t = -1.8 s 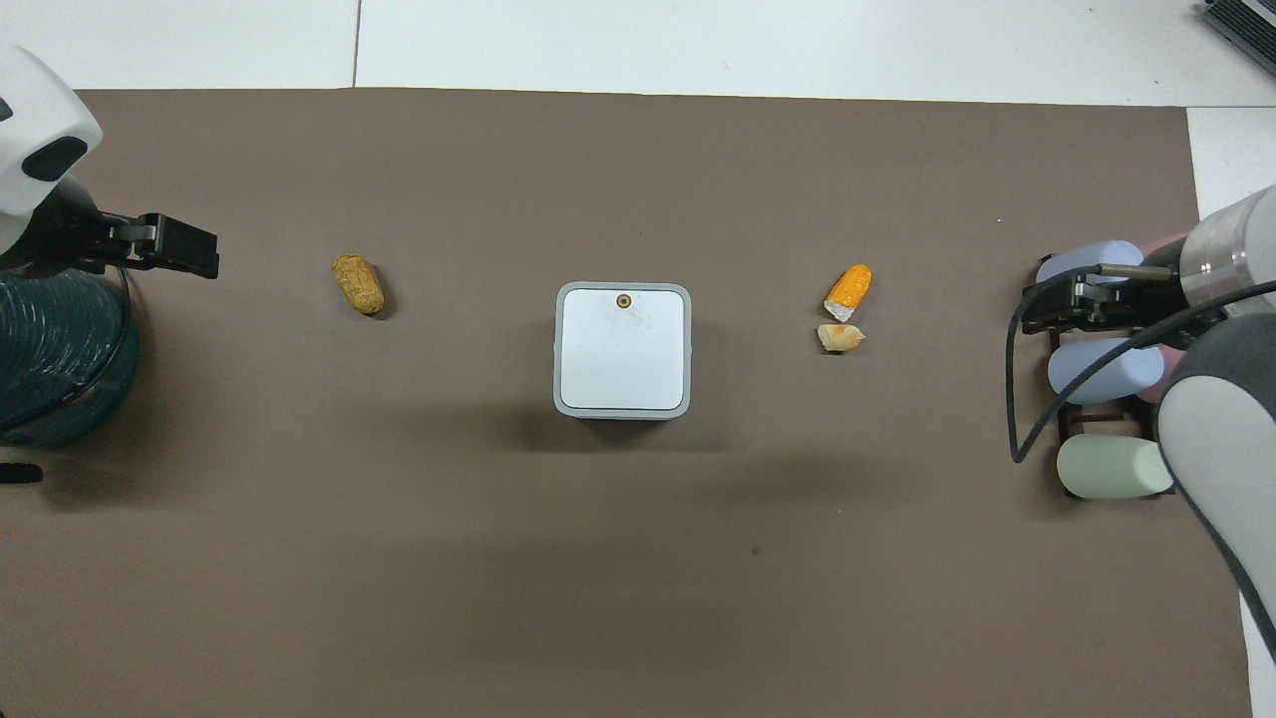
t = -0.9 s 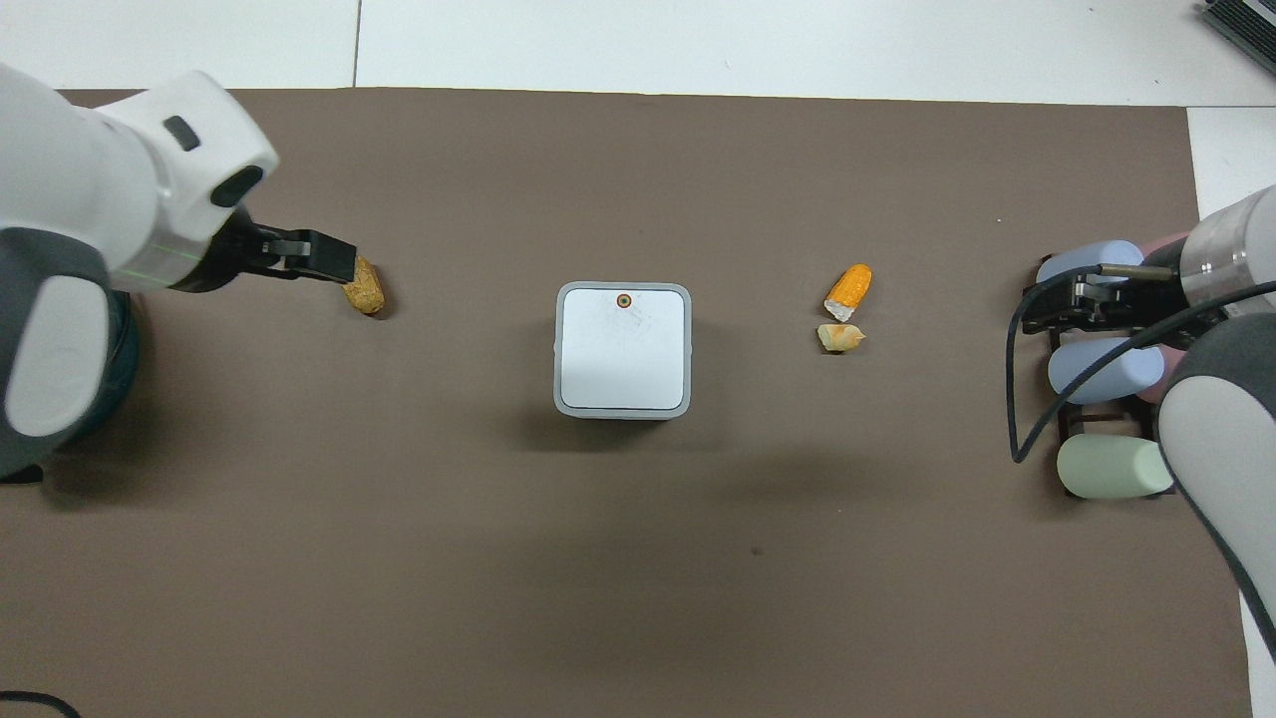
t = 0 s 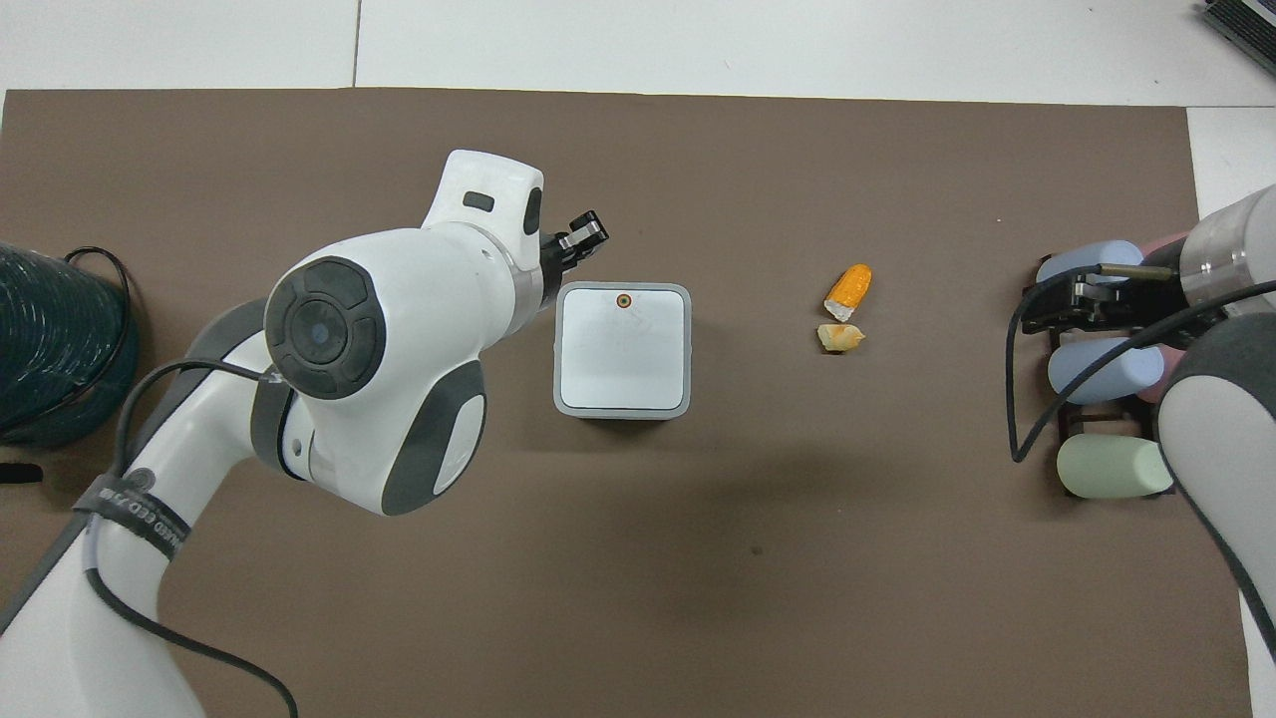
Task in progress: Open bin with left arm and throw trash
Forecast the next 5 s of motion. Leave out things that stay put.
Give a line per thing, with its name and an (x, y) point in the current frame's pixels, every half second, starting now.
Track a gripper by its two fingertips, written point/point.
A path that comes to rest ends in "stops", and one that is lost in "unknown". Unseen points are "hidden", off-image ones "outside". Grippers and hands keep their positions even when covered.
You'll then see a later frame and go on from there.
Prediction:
white bin lid: (622, 349) (622, 349) (622, 349) (622, 349) (622, 349) (622, 366) (622, 393) stops
orange scrap with white end: (847, 291) (847, 291) (847, 291) (847, 291) (847, 291) (847, 291) (847, 291) (847, 291) (848, 287) (813, 267) (738, 268)
robot's left gripper: (585, 240)/(570, 250) (626, 285)/(611, 294) (630, 314)/(615, 322) (638, 313)/(622, 321) (581, 260)/(555, 278) (492, 239)/(459, 257) (375, 245)/(328, 255) (354, 268)/(292, 277) (377, 264)/(321, 272) (377, 276)/(340, 282) (376, 264)/(347, 269)
robot's right gripper: (1133, 335)/(1029, 322) (1133, 335)/(1029, 322) (1133, 335)/(1029, 322) (1133, 335)/(1029, 322) (1143, 335)/(1039, 321) (1112, 315)/(1014, 298) (979, 292)/(904, 270) (926, 291)/(863, 265) (852, 306)/(816, 285) (845, 269)/(822, 253) (719, 291)/(696, 270)

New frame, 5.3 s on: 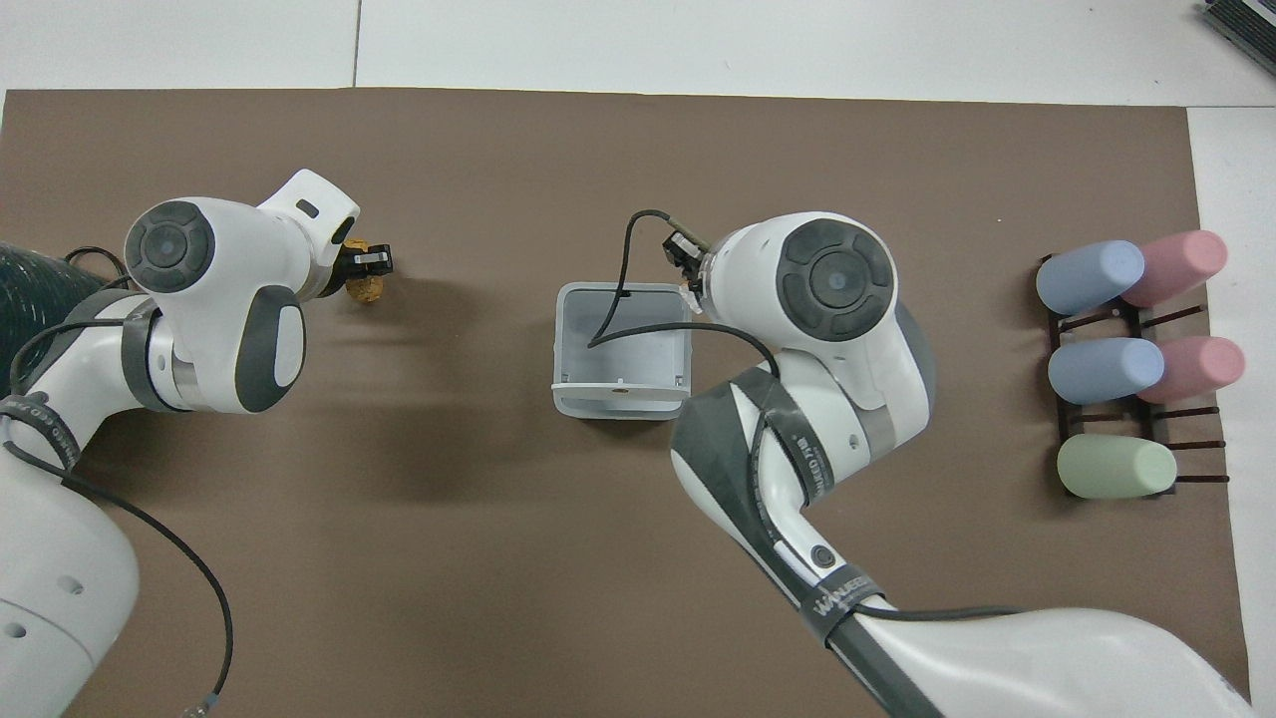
brown oblong food scrap: (361, 271) (388, 244) (434, 249) (567, 307) (603, 344) (618, 366) (606, 393) stops
orange scrap with white end: (700, 285) hidden (638, 378) (652, 363) stops
robot's left gripper: (387, 251)/(357, 256) (414, 232)/(382, 239) (497, 243)/(464, 252) (588, 299)/(554, 308) (636, 342)/(577, 352) (581, 311)/(498, 330) (329, 232)/(237, 242) (225, 241)/(119, 249) (231, 251)/(124, 257) (229, 267)/(123, 272) (224, 272)/(118, 274)
robot's right gripper: (666, 322)/(644, 299) (652, 353)/(611, 307) (724, 317)/(666, 262) (829, 320)/(761, 295) (864, 345)/(797, 331) (869, 338)/(833, 334) (845, 311)/(838, 311) (755, 276)/(750, 274) (671, 308)/(665, 307) (682, 321)/(635, 312) (696, 327)/(617, 309)

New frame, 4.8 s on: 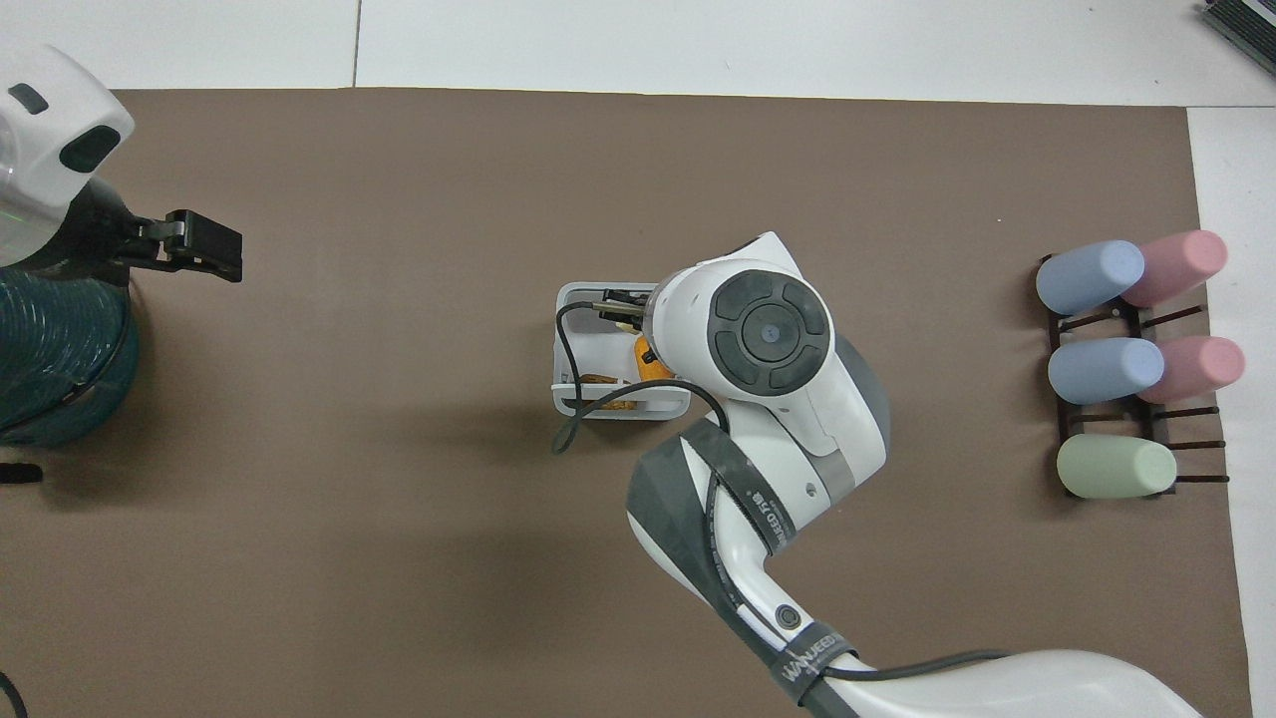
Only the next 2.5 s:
robot's left gripper: (225, 271)/(119, 274) (208, 274)/(101, 278) (185, 274)/(77, 280) (191, 274)/(84, 279) (182, 273)/(75, 279) (181, 273)/(73, 279)
robot's right gripper: (695, 327)/(617, 309) (696, 327)/(617, 309) (753, 292)/(675, 266) (923, 276)/(838, 243) (1060, 286)/(964, 266) (1109, 320)/(1013, 299)

